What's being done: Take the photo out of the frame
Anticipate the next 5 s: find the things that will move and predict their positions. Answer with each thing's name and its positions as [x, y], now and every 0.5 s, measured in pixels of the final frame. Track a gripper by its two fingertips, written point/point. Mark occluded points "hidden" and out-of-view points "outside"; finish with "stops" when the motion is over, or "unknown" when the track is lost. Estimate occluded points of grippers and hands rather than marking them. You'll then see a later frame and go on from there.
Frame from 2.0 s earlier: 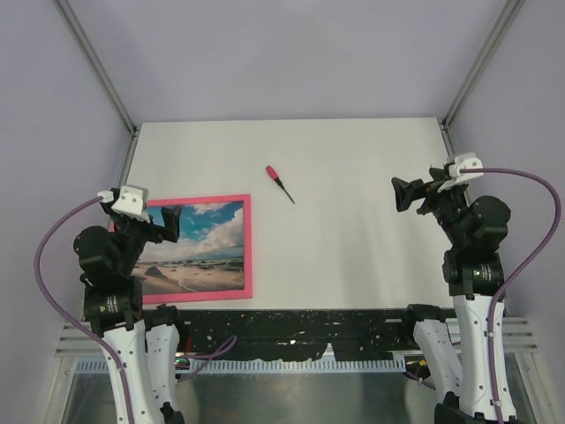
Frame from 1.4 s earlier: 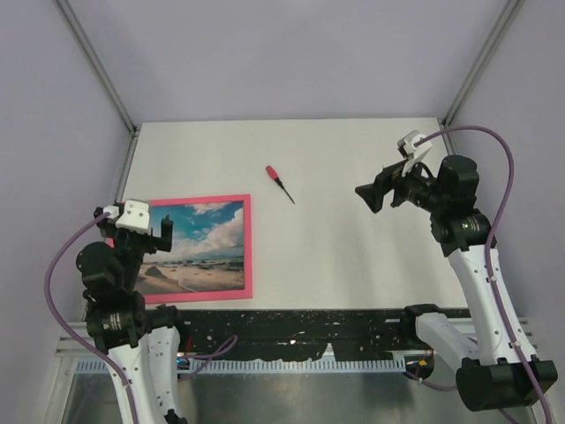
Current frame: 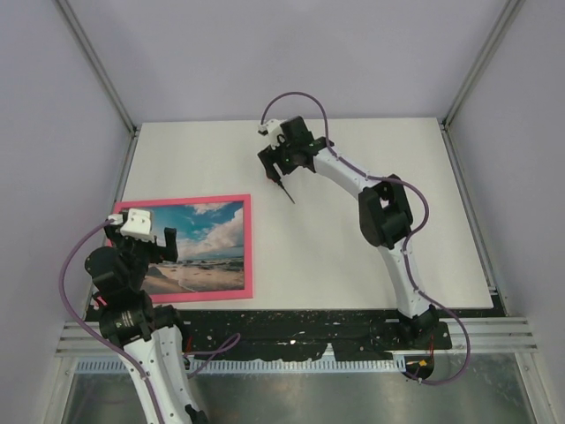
red-handled screwdriver: [279, 183] [279, 183] [282, 185] [292, 194] [324, 226] [360, 263] [370, 274] [368, 273] stops
robot's right gripper: [268, 177]/[283, 163] [271, 186]/[282, 176] [271, 179]/[277, 175] [282, 192]/[286, 188] [321, 225]/[324, 220] [352, 264]/[355, 258] [356, 273]/[358, 266] [353, 276]/[361, 254] [296, 193]/[314, 175] [251, 210]/[271, 204] [243, 216]/[262, 214]

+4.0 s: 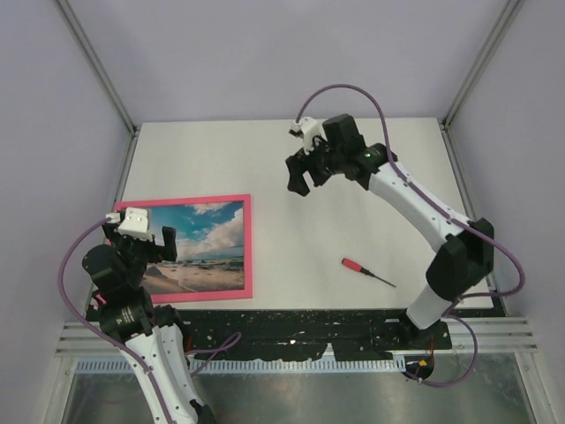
pink picture frame with beach photo: [178, 249] [178, 249] [178, 249] [179, 251] [197, 246] [249, 208] [270, 199] [269, 203] stops
robot's left gripper: [136, 223]/[173, 228] [137, 223]/[173, 228] [139, 224]/[175, 229] [139, 224]/[175, 229] [142, 223]/[178, 230] [184, 212]/[212, 233] [222, 205]/[240, 233] [229, 200]/[248, 226] [242, 199]/[259, 226] [273, 220]/[280, 251] [280, 223]/[285, 252]
robot's right gripper: [288, 189]/[306, 172] [251, 211]/[271, 206] [243, 218]/[261, 216] [243, 226]/[251, 224] [255, 214]/[259, 213] [324, 184]/[329, 185] [327, 190]/[342, 193] [322, 207]/[337, 208] [328, 205]/[332, 205] [331, 198]/[336, 199] [329, 199]/[335, 200]

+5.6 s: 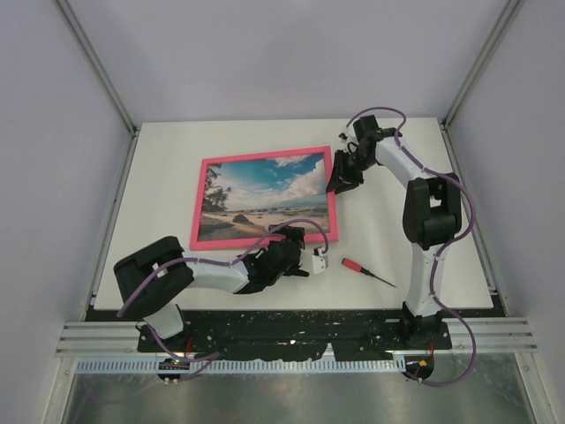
pink picture frame with beach photo: [266, 199] [266, 199] [265, 198] [263, 198] [256, 200] [254, 198] [243, 189] [231, 180] [220, 179] [212, 180] [204, 182]
robot's left gripper: [285, 224]/[288, 252] [282, 219]/[287, 238] [283, 224]/[285, 236] [283, 222]/[284, 229] [278, 219]/[279, 226] [281, 203]/[284, 211] [271, 171]/[276, 178] [260, 154]/[266, 160] [237, 138]/[245, 142] [209, 128]/[218, 130] [196, 130]/[204, 130]
robot's right gripper: [328, 191]/[333, 192] [329, 192]/[334, 193] [329, 193]/[334, 194] [329, 192]/[338, 195] [338, 183]/[351, 187] [352, 185]/[365, 190] [359, 189]/[372, 194] [361, 191]/[374, 195] stops

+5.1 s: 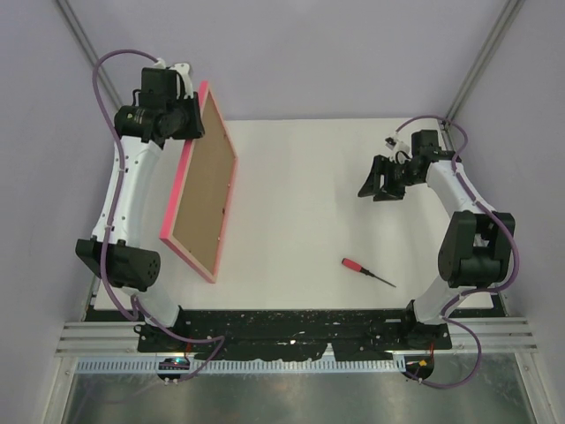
pink picture frame with beach photo: [202, 182] [210, 186] [217, 190] [239, 199] [256, 204] [261, 211] [265, 214] [268, 218] [267, 217] [269, 220] [273, 222]
robot's left gripper: [195, 130]/[203, 130] [191, 132]/[197, 130] [187, 141]/[193, 138] [197, 168]/[202, 165] [213, 173]/[218, 169] [216, 182]/[220, 178] [217, 189]/[222, 185] [218, 193]/[223, 189] [216, 193]/[221, 188] [210, 205]/[221, 197] [197, 206]/[210, 196]
robot's right gripper: [360, 195]/[374, 199] [344, 196]/[354, 199] [316, 216]/[328, 203] [307, 246]/[313, 217] [296, 264]/[293, 234] [283, 281]/[278, 251] [273, 281]/[271, 253] [265, 275]/[264, 258] [264, 263]/[264, 256] [268, 265]/[267, 258] [275, 268]/[273, 262]

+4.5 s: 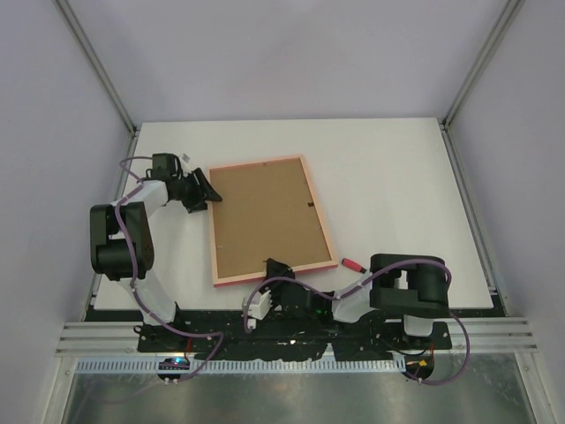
pink picture frame with beach photo: [269, 221] [273, 222] [275, 220] [277, 216] [280, 207] [282, 197] [283, 194] [284, 190] stops
robot's left gripper: [210, 206]/[221, 198] [196, 206]/[209, 196] [186, 204]/[200, 195] [188, 208]/[200, 200] [188, 210]/[199, 202] [187, 210]/[199, 202] [188, 210]/[199, 202] [187, 210]/[199, 202] [184, 209]/[195, 200] [181, 209]/[192, 200] [180, 210]/[190, 200]
robot's right gripper: [268, 265]/[267, 259] [275, 268]/[274, 262] [286, 266]/[283, 257] [286, 263]/[281, 244] [291, 261]/[285, 236] [312, 241]/[310, 217] [330, 230]/[330, 205] [334, 225]/[337, 199] [275, 220]/[282, 199] [263, 237]/[272, 222] [265, 244]/[272, 235]

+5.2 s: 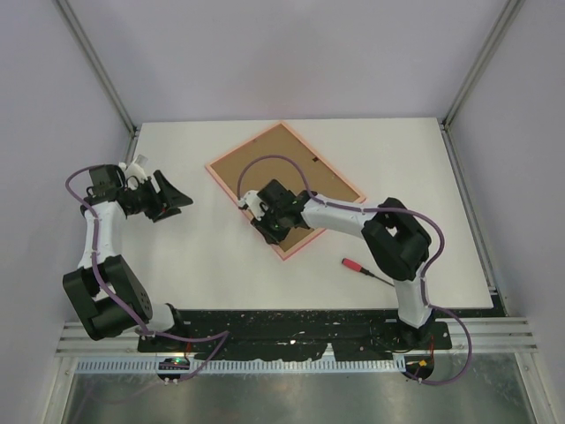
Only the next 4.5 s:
pink picture frame with beach photo: [284, 188] [289, 189] [296, 185] [302, 185] [302, 185] [302, 185] [302, 185] [302, 185] [301, 187] [297, 198]
robot's right gripper: [270, 242]/[272, 237] [296, 244]/[297, 240] [319, 238]/[318, 234] [332, 240]/[332, 238] [311, 215]/[312, 202] [277, 233]/[279, 223] [273, 230]/[276, 219] [273, 222]/[276, 210] [276, 224]/[278, 217] [280, 239]/[280, 235]

